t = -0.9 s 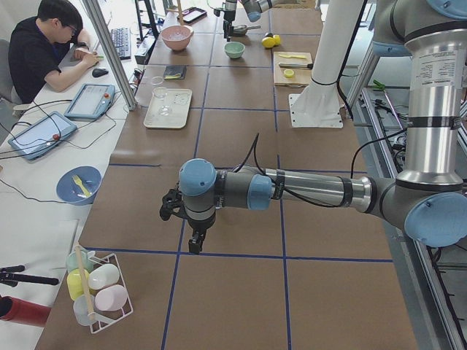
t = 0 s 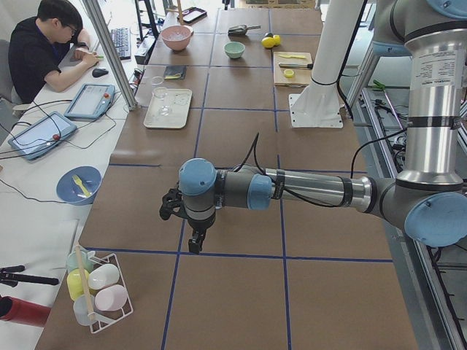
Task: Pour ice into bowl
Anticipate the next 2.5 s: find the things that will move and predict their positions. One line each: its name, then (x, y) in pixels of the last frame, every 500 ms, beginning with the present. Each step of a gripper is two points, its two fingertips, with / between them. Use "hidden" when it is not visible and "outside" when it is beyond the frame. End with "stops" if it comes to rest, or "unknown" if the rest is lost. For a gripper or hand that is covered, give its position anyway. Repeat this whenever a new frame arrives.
robot's right gripper: (227, 9)/(225, 3) (236, 3)/outside stops

